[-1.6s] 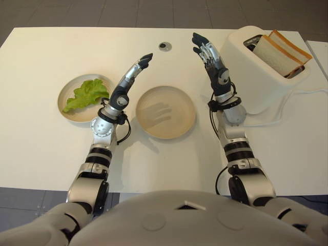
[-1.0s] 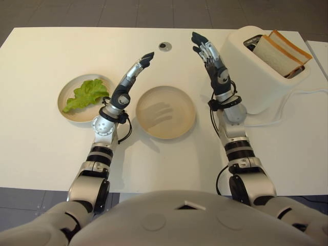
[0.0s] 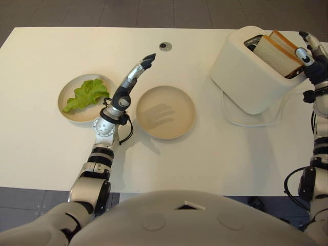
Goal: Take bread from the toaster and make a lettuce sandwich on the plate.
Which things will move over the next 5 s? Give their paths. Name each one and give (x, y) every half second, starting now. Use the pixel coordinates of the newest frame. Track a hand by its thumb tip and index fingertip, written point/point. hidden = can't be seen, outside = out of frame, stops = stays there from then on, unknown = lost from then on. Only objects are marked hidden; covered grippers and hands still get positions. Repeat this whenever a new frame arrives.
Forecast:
white bread slice: (283, 55) (291, 42) (298, 30) (294, 27) (244, 62) (195, 97) (166, 118) stops
green lettuce leaf: (87, 95) (87, 95) (87, 95) (87, 95) (88, 94) (88, 93) (91, 89) (120, 91) (161, 105) (166, 111) (166, 111)
round beige plate: (166, 112) (166, 112) (166, 112) (166, 113) (166, 115) (166, 118) stops
left robot hand: (124, 102)/(155, 54) (123, 102)/(156, 54) (123, 103)/(156, 54) (120, 103)/(151, 57) (107, 103)/(127, 69) (95, 103)/(103, 82) (92, 97)/(92, 86) (119, 97)/(121, 89) (158, 118)/(164, 103) (166, 130)/(177, 103) (160, 126)/(173, 93)
right robot hand: (297, 50)/(300, 33) outside outside outside outside outside (187, 101)/(172, 77) (211, 81)/(188, 48) (222, 75)/(196, 38) (253, 69)/(231, 21) (287, 59)/(281, 13)

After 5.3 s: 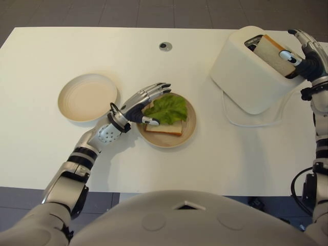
white bread slice: (166, 117) (166, 117) (166, 117) (166, 117) (162, 118) (164, 116) (162, 113) (159, 97) (155, 82) (154, 76) (154, 76)
white bread slice: (276, 58) (281, 45) (274, 27) (171, 115) (166, 113) (167, 112) (166, 107) (162, 93) (157, 79) (155, 74) (155, 74)
green lettuce leaf: (166, 111) (166, 111) (166, 111) (165, 111) (162, 108) (163, 107) (164, 102) (159, 88) (154, 74) (153, 68) (153, 68)
round beige plate: (166, 119) (166, 119) (166, 119) (166, 119) (164, 119) (166, 118) (165, 114) (161, 98) (156, 82) (155, 75) (155, 75)
left robot hand: (159, 124)/(171, 91) (159, 119)/(170, 88) (128, 103)/(143, 50) (68, 143)/(151, 90) (143, 154)/(173, 127) (151, 156)/(178, 128) (157, 140)/(175, 112) (155, 126)/(166, 107) (153, 112)/(158, 101) (130, 107)/(150, 77) (115, 107)/(149, 65)
right robot hand: (280, 53)/(289, 31) (288, 40)/(300, 27) (302, 13)/(320, 8) (172, 105)/(172, 94) (166, 103)/(167, 94) (174, 97)/(169, 92) (186, 75)/(179, 38) (178, 92)/(172, 67) (170, 109)/(165, 96) (211, 90)/(180, 68) (241, 77)/(185, 46)

